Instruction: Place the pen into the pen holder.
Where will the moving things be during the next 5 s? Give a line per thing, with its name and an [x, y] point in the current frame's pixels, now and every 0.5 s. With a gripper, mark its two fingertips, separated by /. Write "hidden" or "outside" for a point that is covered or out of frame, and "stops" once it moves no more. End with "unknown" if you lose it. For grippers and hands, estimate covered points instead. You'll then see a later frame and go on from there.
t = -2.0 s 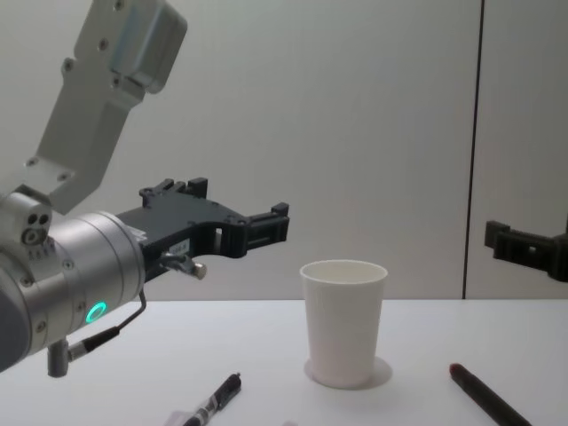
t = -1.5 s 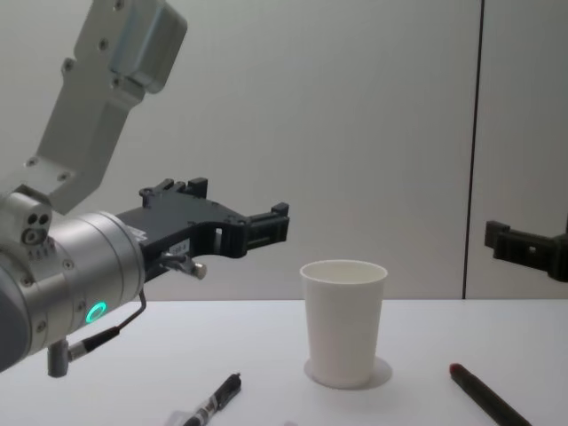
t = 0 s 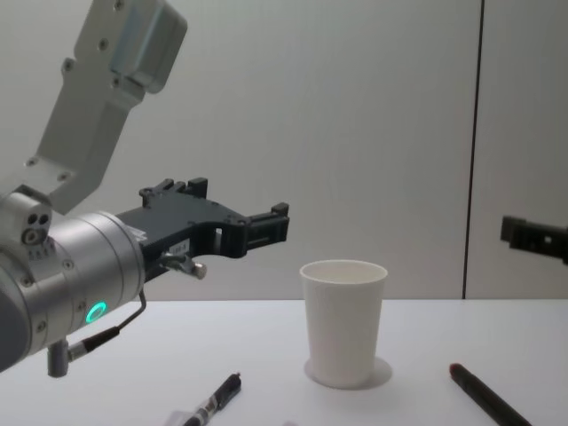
black marker with red ends: [500, 406] [500, 406] [500, 406] [500, 406] [500, 406] [500, 406] [500, 406] [500, 406] [500, 406] [500, 406] [512, 407]
right gripper: [508, 227]/[566, 224] [491, 253]/[566, 253] [471, 272]/[556, 272] [466, 298]/[548, 294] [471, 316]/[551, 309] [470, 326]/[546, 316] [457, 337]/[531, 325] [447, 352]/[521, 338] [446, 362]/[516, 348] [459, 371]/[501, 361] [478, 383]/[491, 377]

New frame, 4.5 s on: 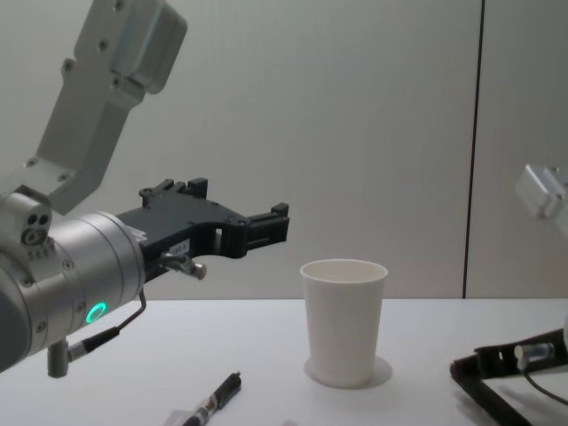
black marker with red ends: [500, 406] [512, 407] [516, 397] [517, 377] [508, 315] [492, 256] [465, 200] [438, 144] [422, 125] [417, 128] [400, 135]
right gripper: [459, 371]/[501, 361] [478, 383]/[491, 377] [479, 371]/[492, 365] [480, 351]/[493, 346] [474, 292]/[490, 285] [462, 232]/[479, 223] [436, 174]/[454, 165] [410, 116]/[429, 106] [398, 99]/[418, 86] [397, 103]/[416, 91] [381, 110]/[400, 99]

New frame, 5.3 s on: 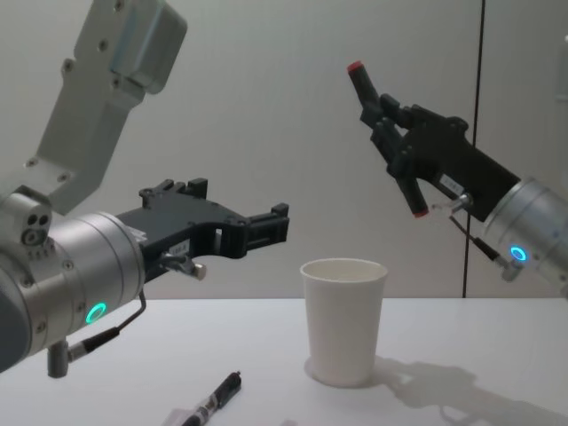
black marker with red ends: [388, 139] [372, 150] [356, 167] [348, 182] [343, 215] [339, 259] [346, 289] [358, 295] [353, 297] [356, 299] [357, 300]
right gripper: [368, 114]/[387, 104] [352, 123]/[370, 114] [335, 140]/[353, 130] [326, 157]/[344, 148] [324, 166]/[343, 157] [319, 175]/[346, 163] [310, 181]/[355, 161] [306, 180]/[364, 156] [320, 159]/[382, 135] [363, 137]/[431, 116] [409, 127]/[485, 111]

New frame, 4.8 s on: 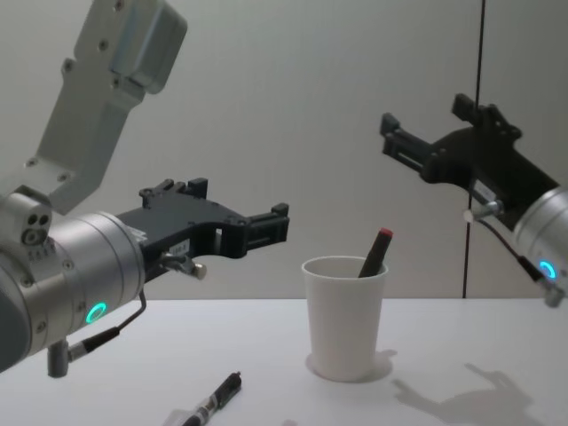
left gripper: [281, 210]/[199, 185] [281, 210]/[199, 185] [281, 210]/[199, 185] [281, 210]/[199, 185] [281, 210]/[199, 185] [281, 210]/[199, 185] [280, 218]/[200, 192] [271, 223]/[193, 196] [264, 245]/[188, 225] [258, 268]/[183, 254] [259, 299]/[185, 284]
right gripper: [388, 124]/[461, 105] [442, 132]/[523, 122] [496, 157]/[566, 146] [518, 181]/[566, 173] [526, 193]/[566, 185] [529, 196]/[566, 188] stops

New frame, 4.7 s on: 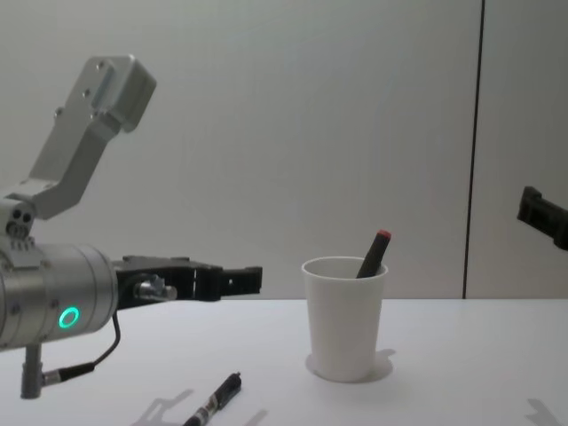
left gripper: [256, 277]/[181, 265] [262, 313]/[188, 297] [267, 343]/[195, 324] [269, 364]/[197, 344] [269, 379]/[196, 359] [270, 389]/[197, 368] [268, 394]/[196, 375] [265, 398]/[193, 380] [253, 398]/[198, 384] [233, 394]/[209, 388] [222, 395]/[209, 389]

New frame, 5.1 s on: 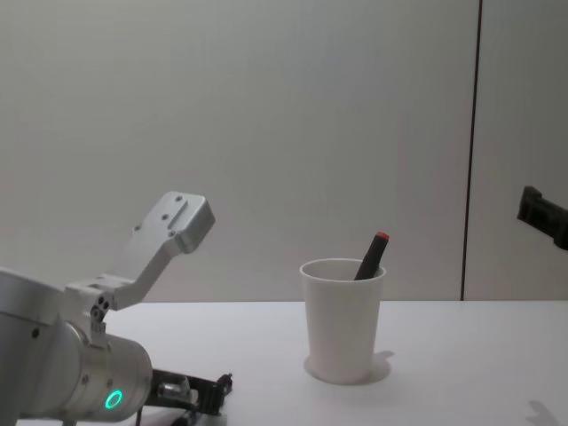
black ballpoint pen: [192, 414] [202, 364] [213, 315] [226, 263] [254, 204] [268, 172] [283, 168] [291, 169] [297, 169] [304, 167] [312, 163]
left gripper: [221, 395]/[209, 390] [230, 343]/[216, 337] [239, 291]/[224, 285] [251, 237]/[235, 231] [278, 173]/[259, 168] [291, 138]/[271, 133] [306, 134]/[287, 128] [315, 134]/[296, 128] [322, 133]/[302, 126] [329, 131]/[310, 123] [338, 127]/[318, 119]
right gripper: [529, 197]/[566, 189] [529, 197]/[566, 189] [529, 197]/[566, 189] [529, 197]/[566, 189] [529, 197]/[566, 189] [528, 197]/[566, 189] [514, 189]/[566, 183] [493, 173]/[556, 172] [472, 156]/[542, 159] [460, 146]/[533, 150] [459, 143]/[532, 148]

